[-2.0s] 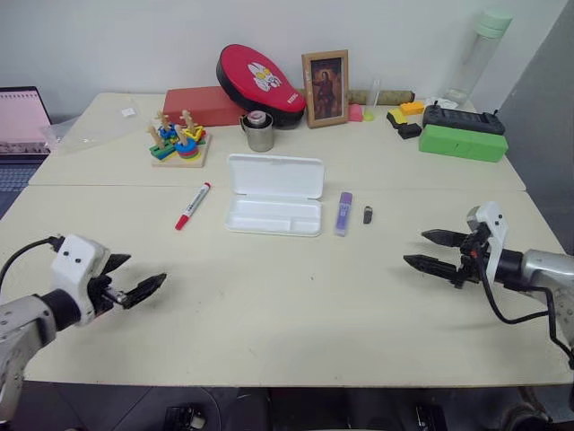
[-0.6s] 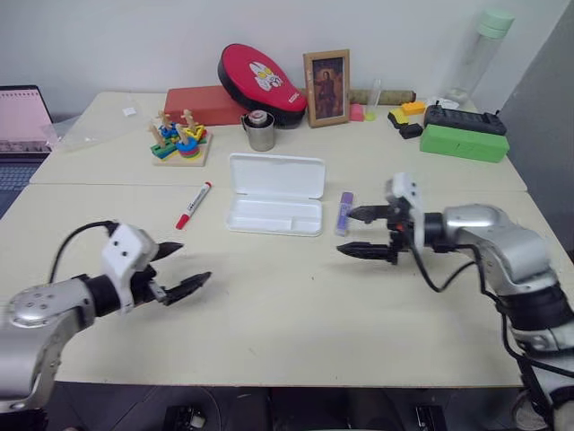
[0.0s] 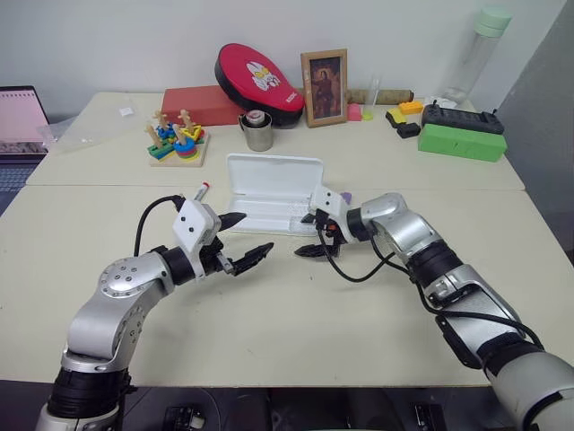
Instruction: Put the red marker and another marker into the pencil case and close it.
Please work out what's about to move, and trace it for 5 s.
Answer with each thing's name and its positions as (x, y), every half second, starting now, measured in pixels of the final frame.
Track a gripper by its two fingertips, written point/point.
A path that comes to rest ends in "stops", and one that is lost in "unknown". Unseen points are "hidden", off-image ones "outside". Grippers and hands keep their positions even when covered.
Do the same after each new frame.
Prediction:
white plastic pencil case: (275, 195) (276, 196) (257, 229) (260, 240) (263, 249) stops
red and white marker: (194, 206) (194, 206) (194, 206) (194, 206) (194, 206) (194, 206) (196, 206) (205, 175) (228, 165) (265, 257) (265, 261)
left gripper: (247, 215)/(274, 243) (239, 208)/(268, 236) (222, 219)/(252, 246) (206, 189)/(242, 214) (169, 142)/(213, 160) (154, 193)/(191, 200) (185, 214)/(204, 220) (199, 183)/(206, 187) (218, 170)/(225, 178) (251, 251)/(253, 262) (261, 213)/(273, 234)
right gripper: (300, 221)/(294, 252) (292, 230)/(290, 242) (290, 263)/(288, 268) (287, 261)/(286, 279) (287, 242)/(285, 277) (298, 141)/(281, 181) (304, 132)/(284, 171) (322, 130)/(306, 172) (351, 140)/(341, 185) (364, 164)/(352, 208) (358, 175)/(343, 211)

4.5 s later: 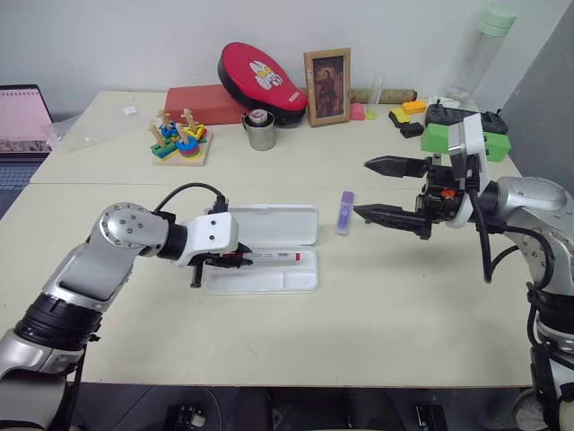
purple highlighter: (343, 214) (343, 214) (343, 214) (343, 214) (335, 213) (343, 176) (291, 217) (246, 277) (248, 278) (241, 284) (241, 284)
left gripper: (251, 251)/(253, 262) (261, 213)/(273, 234) (272, 176)/(293, 206) (274, 152)/(301, 186) (269, 149)/(299, 181) (260, 165)/(287, 201) (188, 248)/(212, 284) (170, 296)/(196, 330) (172, 288)/(200, 324) (177, 280)/(205, 316) (215, 239)/(243, 273)
right gripper: (364, 164)/(352, 208) (358, 175)/(343, 211) (352, 186)/(333, 215) (351, 205)/(326, 219) (338, 214)/(326, 221) (350, 179)/(339, 186) (302, 212)/(296, 232) (255, 268)/(253, 286) (254, 270)/(253, 286) (247, 274)/(241, 290) (298, 244)/(285, 260)

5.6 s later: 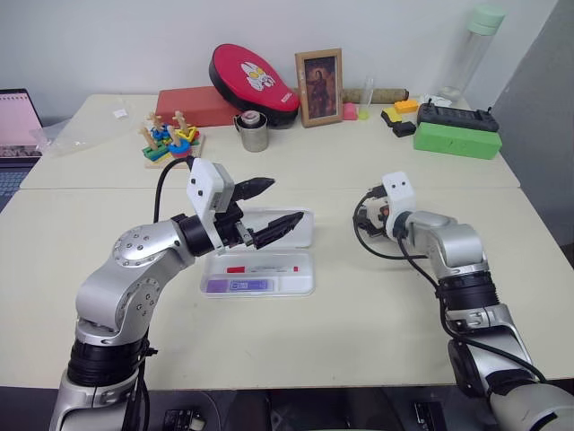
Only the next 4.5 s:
white plastic pencil case: (263, 249) (263, 249) (263, 249) (263, 249) (263, 249) (263, 249) (262, 254) (260, 268) stops
small dark USB drive: (362, 214) (345, 232) (323, 255) (300, 277) (301, 281) (300, 283) (300, 283) (300, 283) hidden hidden
left gripper: (274, 181)/(303, 213) (269, 195)/(293, 231) (256, 211)/(276, 250) (243, 227)/(259, 270) (241, 224)/(259, 266) (218, 206)/(244, 243) (191, 193)/(224, 222) (190, 203)/(222, 236) (185, 201)/(218, 231) (174, 195)/(210, 219)
right gripper: (370, 208)/(353, 219) (348, 229)/(340, 236) (324, 251)/(319, 259) (300, 272)/(299, 282) (299, 257)/(295, 282) (292, 207)/(283, 237) (287, 185)/(277, 195) (277, 244)/(274, 250) (299, 244)/(296, 255) (330, 201)/(322, 223)

